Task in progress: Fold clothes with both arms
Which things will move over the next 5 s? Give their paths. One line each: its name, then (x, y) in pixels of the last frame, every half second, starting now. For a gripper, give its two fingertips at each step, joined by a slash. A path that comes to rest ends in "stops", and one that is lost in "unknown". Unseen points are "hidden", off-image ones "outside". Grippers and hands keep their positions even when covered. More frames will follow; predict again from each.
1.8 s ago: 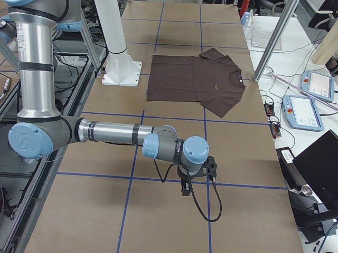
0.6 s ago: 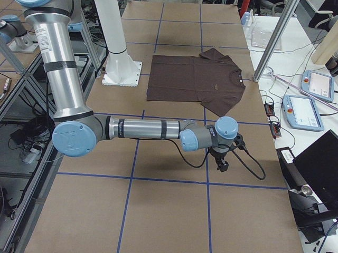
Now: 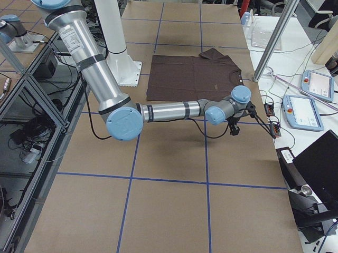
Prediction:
robot's right gripper: (226, 120)/(231, 133) (223, 102)/(227, 113) (221, 106)/(224, 117) (221, 108)/(223, 119) (220, 111)/(222, 119) (220, 114)/(221, 117) (222, 108)/(222, 109) (222, 92)/(222, 92) (219, 82)/(219, 82) (218, 81)/(218, 82) (216, 77)/(219, 84)

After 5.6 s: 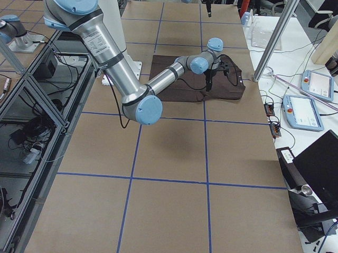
robot's left gripper: (210, 13)/(209, 17) (214, 31)/(216, 36) (216, 42)/(219, 47) (215, 45)/(217, 50) (213, 47)/(215, 51) (213, 47)/(215, 51) (214, 48)/(215, 51) (215, 49)/(215, 49) (215, 53)/(215, 54) (215, 66)/(215, 66) (214, 69)/(214, 69)
robot's right gripper: (207, 80)/(208, 91) (200, 80)/(199, 91) (198, 79)/(197, 90) (197, 77)/(197, 88) (198, 77)/(196, 88) (198, 77)/(196, 88) (198, 77)/(197, 88) (198, 78)/(197, 89) (197, 78)/(196, 89) (196, 79)/(194, 91) (195, 81)/(193, 92)

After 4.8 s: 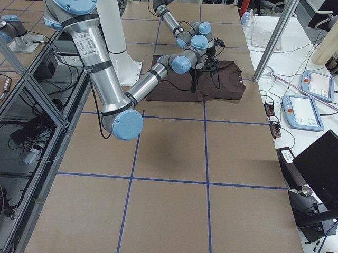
robot's left gripper: (214, 68)/(215, 68) (214, 68)/(215, 70) (207, 63)/(211, 67) (196, 47)/(198, 52) (189, 35)/(188, 41) stops
robot's right gripper: (195, 81)/(193, 92) (194, 81)/(193, 92) (191, 79)/(189, 90) (177, 76)/(174, 87) (160, 84)/(156, 94) (154, 88)/(150, 98) (152, 91)/(149, 101) (152, 92)/(148, 102) (151, 94)/(148, 101) (149, 97)/(149, 98) (150, 95)/(150, 95)

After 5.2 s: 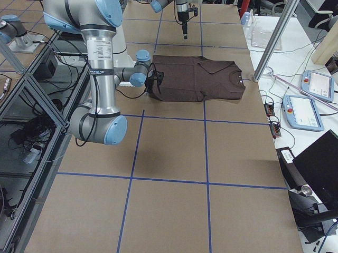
robot's left gripper: (186, 35)/(186, 39) (172, 40)/(174, 45) (156, 48)/(159, 53) (156, 52)/(159, 58) (157, 53)/(159, 59) (155, 53)/(158, 59) (155, 52)/(157, 59) (154, 54)/(156, 59) (154, 56)/(155, 58) (154, 55)/(154, 56) (152, 51)/(152, 51)
robot's right gripper: (151, 92)/(151, 93) (153, 90)/(153, 90) (155, 88)/(155, 88) (156, 88)/(156, 88) (157, 88)/(157, 88) (157, 87)/(157, 87) (157, 87)/(157, 87) (157, 87)/(157, 87) (157, 87)/(157, 87) (158, 87)/(157, 87) (152, 87)/(152, 87)

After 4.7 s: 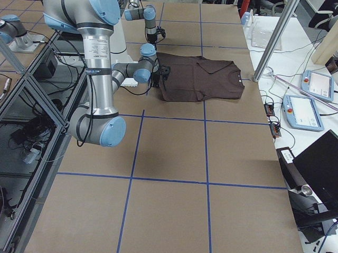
dark brown T-shirt: (197, 78) (191, 77) (190, 76) (188, 76) (189, 77) (193, 77) (198, 77) stops
robot's left gripper: (154, 55)/(154, 55) (150, 49)/(150, 49) (140, 43)/(141, 43) (146, 41)/(146, 41) (167, 36)/(167, 37) (189, 41)/(189, 41) (199, 47)/(200, 47) (206, 48)/(206, 49) (209, 50)/(209, 51) (209, 49)/(211, 52) (207, 46)/(212, 51)
robot's right gripper: (157, 87)/(157, 87) (147, 85)/(147, 85) (135, 80)/(135, 80) (147, 76)/(146, 77) (172, 79)/(172, 79) (196, 81)/(196, 82) (212, 87)/(212, 87) (217, 89)/(217, 89) (216, 88)/(216, 88) (216, 83)/(214, 90) (200, 85)/(197, 96)

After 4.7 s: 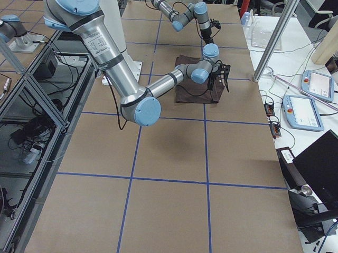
dark brown T-shirt: (199, 79) (199, 79) (199, 80) (199, 80) (199, 80) (187, 83) (175, 86) (163, 88) stops
robot's left gripper: (208, 47)/(212, 51) (206, 46)/(211, 50) (205, 46)/(210, 50) (205, 46)/(210, 50) (205, 46)/(210, 49) (205, 46)/(210, 49) (205, 45)/(210, 48) (200, 48)/(205, 51) (185, 52)/(190, 56) (172, 56)/(177, 60) (167, 59)/(171, 64)
robot's right gripper: (214, 80)/(211, 90) (194, 89)/(192, 100) (186, 93)/(183, 103) (182, 94)/(179, 104) (179, 98)/(177, 104) (175, 100)/(175, 100) (152, 95)/(152, 95) (124, 90)/(124, 92) (138, 80)/(138, 90) (158, 72)/(158, 85) (163, 72)/(163, 84)

